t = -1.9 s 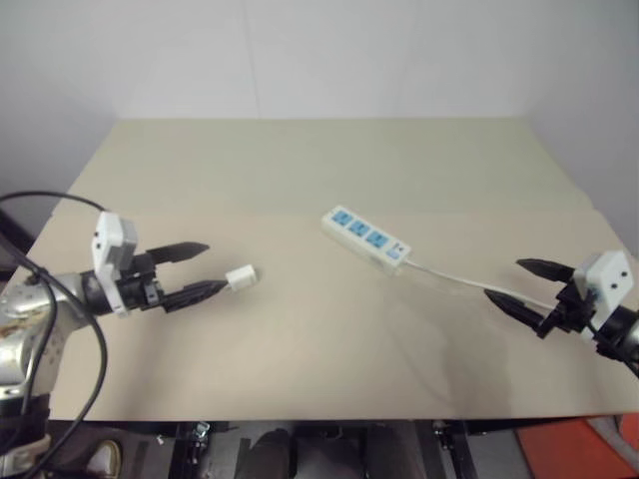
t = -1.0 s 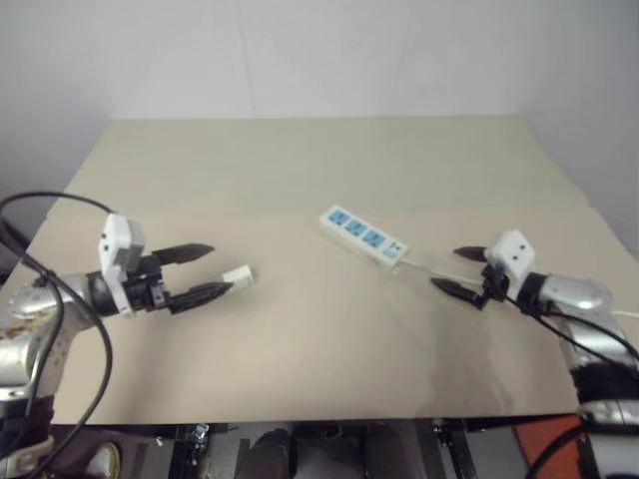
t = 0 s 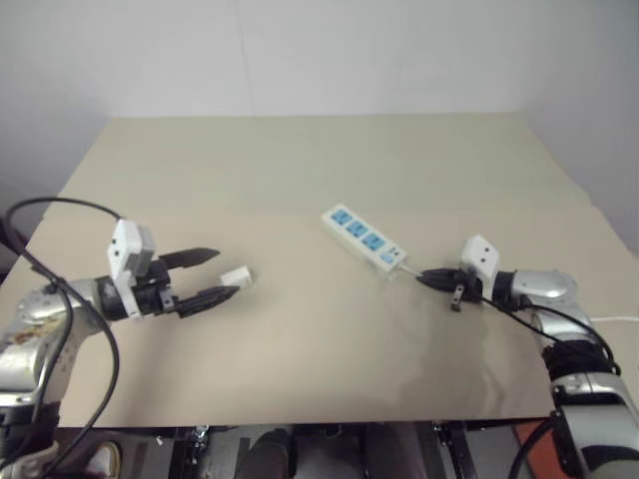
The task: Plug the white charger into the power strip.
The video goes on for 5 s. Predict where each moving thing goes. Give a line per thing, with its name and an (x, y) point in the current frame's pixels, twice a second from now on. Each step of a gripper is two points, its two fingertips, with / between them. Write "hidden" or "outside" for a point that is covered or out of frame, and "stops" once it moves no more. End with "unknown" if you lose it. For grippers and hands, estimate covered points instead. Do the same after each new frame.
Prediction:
white power strip with blue sockets: (364, 241) (373, 269) (374, 270) (374, 270) (374, 270) (372, 271) (375, 294) (357, 341) (325, 336) (316, 334) (314, 333)
left gripper: (221, 252)/(241, 287) (225, 244)/(244, 281) (228, 243)/(245, 280) (227, 240)/(245, 277) (222, 243)/(240, 279) (221, 242)/(240, 278) (220, 235)/(239, 271) (220, 220)/(242, 253) (235, 230)/(257, 261) (230, 240)/(265, 266) (223, 258)/(263, 281)
right gripper: (420, 272)/(415, 278) (436, 302)/(431, 308) (445, 286)/(420, 314) (424, 283)/(398, 307) (414, 279)/(386, 302) (412, 278)/(385, 301) (416, 290)/(398, 324) (398, 317)/(399, 364) (363, 310)/(366, 353) (354, 310)/(356, 352) (353, 310)/(354, 352)

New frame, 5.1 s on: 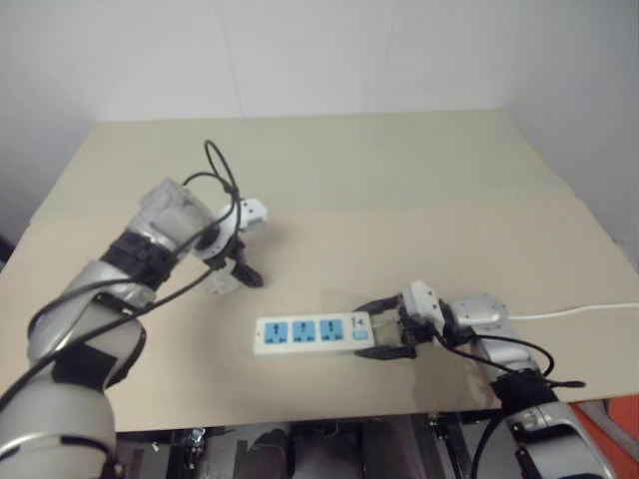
white power strip with blue sockets: (313, 333) (312, 331) (312, 331) (312, 331) (310, 331) (306, 331) (304, 330) (303, 330) (299, 332) stops
white charger: (228, 281) (227, 281) (234, 273) (279, 232) (307, 267) (319, 297) (324, 317) (324, 319) (317, 326) stops
left gripper: (222, 261)/(263, 284) (223, 267)/(254, 287) (239, 263)/(254, 274) (293, 213)/(299, 225) (323, 250)/(325, 262) (334, 281)/(335, 295) (340, 302)/(339, 315) (339, 304)/(339, 319) (332, 310)/(331, 325) (323, 313)/(322, 331) (316, 308)/(315, 332)
right gripper: (352, 310)/(353, 352) (351, 309)/(352, 351) (350, 309)/(350, 350) (350, 309)/(350, 351) (351, 310)/(349, 351) (347, 310)/(346, 351) (344, 310)/(342, 351) (343, 310)/(340, 350) (339, 312)/(336, 354) stops

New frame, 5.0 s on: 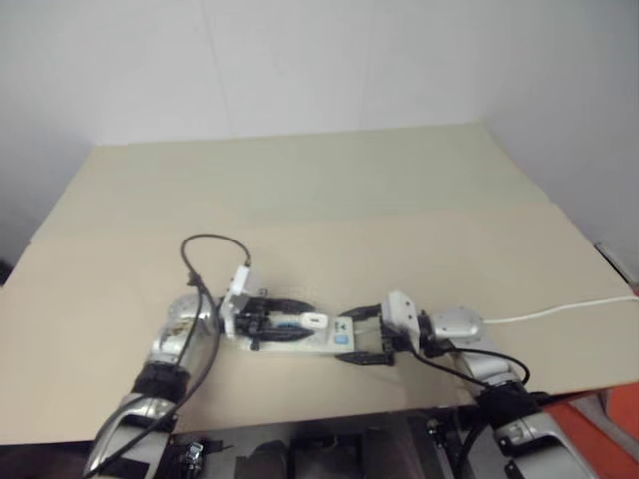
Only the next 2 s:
white charger: (313, 329) (316, 330) (323, 327) stops
left gripper: (316, 308)/(315, 332) (305, 298)/(304, 338) (224, 272)/(224, 318) (215, 274)/(220, 318) (194, 283)/(197, 330)
right gripper: (336, 315)/(334, 356) (337, 316)/(335, 357) (342, 311)/(342, 355) (387, 303)/(391, 349) (430, 304)/(438, 359)

